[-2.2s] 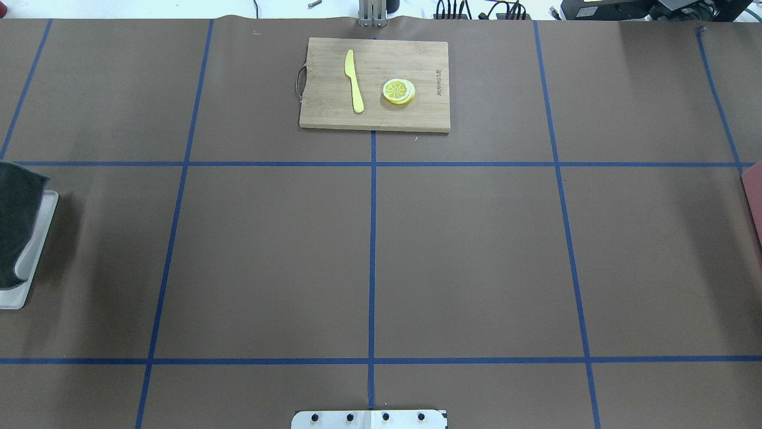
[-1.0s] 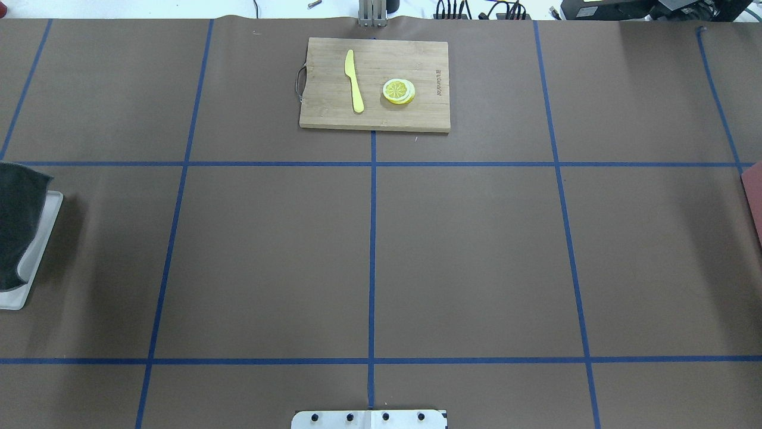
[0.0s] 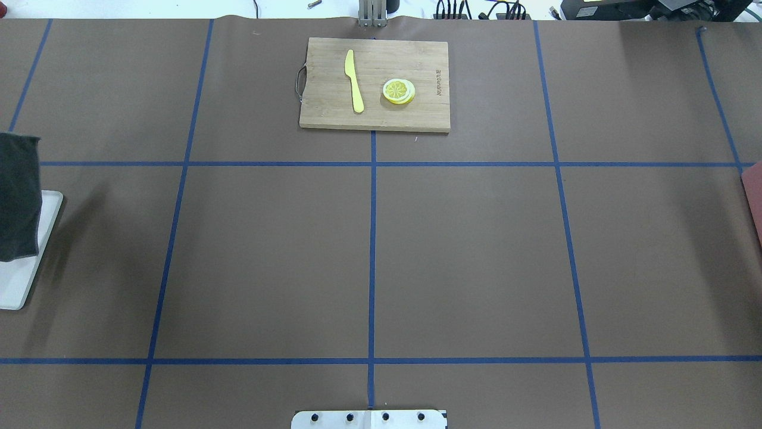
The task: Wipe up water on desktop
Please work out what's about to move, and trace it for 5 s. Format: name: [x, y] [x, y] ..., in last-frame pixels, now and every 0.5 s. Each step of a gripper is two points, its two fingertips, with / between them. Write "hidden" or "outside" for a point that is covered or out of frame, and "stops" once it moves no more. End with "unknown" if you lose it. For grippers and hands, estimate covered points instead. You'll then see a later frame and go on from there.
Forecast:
dark grey cloth: [19, 197] [46, 143] [101, 127] [157, 129] [208, 132] [232, 126] [250, 119] [281, 119] [323, 115] [347, 117] [367, 129]
robot's left gripper: outside [6, 106]/[8, 105] [50, 70]/[50, 70] [126, 74]/[128, 74] [180, 76]/[181, 75] [210, 67]/[211, 66] [222, 59]/[223, 58] [254, 58]/[255, 56] [299, 54]/[300, 52] [332, 56]/[333, 54] [354, 69]/[354, 67]
robot's right gripper: outside outside outside outside outside [712, 128]/[750, 116] [587, 126]/[628, 117] [462, 140]/[507, 132] [394, 168]/[442, 158] [363, 187]/[413, 175] [361, 189]/[411, 177]

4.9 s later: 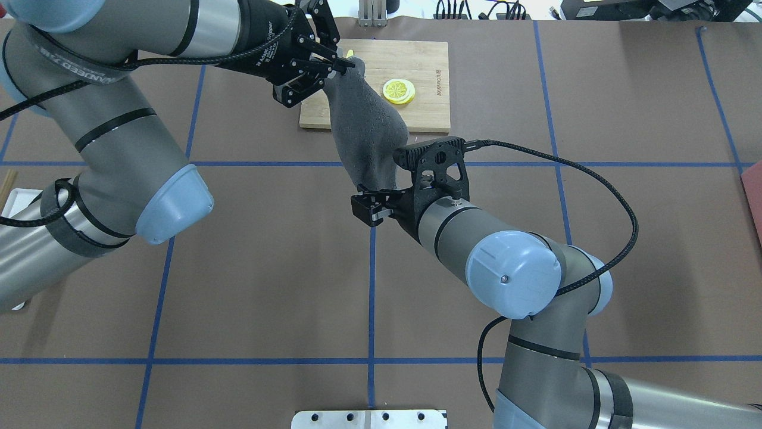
dark grey cloth: [366, 127] [376, 134] [379, 140] [370, 146] [362, 150] [361, 149] [361, 148] [359, 155] [371, 184] [388, 206] [406, 196]
robot's left gripper: [351, 67]/[352, 65] [365, 78]/[365, 76] [373, 89]/[374, 87] [373, 110]/[374, 108] [373, 112]/[374, 110] [372, 111]/[373, 109] [371, 112]/[372, 110] [357, 106]/[361, 100] [290, 94]/[317, 42] [198, 77]/[231, 22] [122, 68]/[157, 33]
robot's right gripper: [361, 189]/[411, 177] [361, 190]/[411, 177] [361, 189]/[411, 177] [361, 189]/[411, 176] [367, 184]/[400, 176] [383, 180]/[384, 180] [383, 180]/[385, 179] [386, 180]/[387, 179] [389, 181]/[391, 180] [402, 182]/[404, 181] [424, 170]/[425, 170]

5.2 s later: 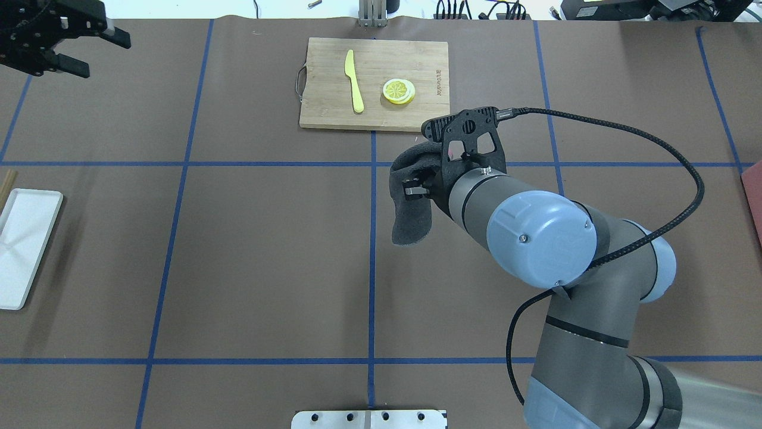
dark grey cloth: [413, 191] [439, 175] [462, 181] [473, 190] [484, 200] [496, 200] [503, 199] [481, 194] [475, 194] [483, 200] [479, 203]
robot's left gripper: [93, 71]/[129, 47] outside/[33, 62] outside outside outside stops
robot's right gripper: [434, 163]/[435, 163] [457, 151]/[458, 150] [484, 159]/[486, 158] [492, 166]/[494, 165] [509, 181]/[510, 180] [538, 176]/[539, 176] [569, 165]/[570, 164] [509, 179]/[510, 179] [418, 203]/[419, 203] [439, 213]/[440, 213] [547, 183]/[548, 183]

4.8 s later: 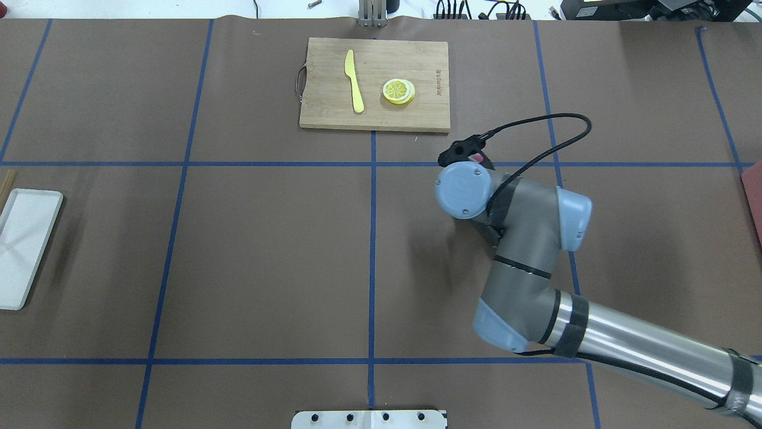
dark grey cloth: [488, 203] [467, 205] [445, 207] [424, 209] [380, 215] [386, 192] [463, 136] [603, 114] hidden hidden hidden
robot's right gripper: [497, 200]/[498, 200] [587, 171]/[588, 171] [532, 177]/[533, 177] [434, 199]/[435, 199] [378, 194]/[379, 194] [393, 171]/[395, 171] [488, 115]/[489, 115] [636, 89]/[638, 89] outside outside outside

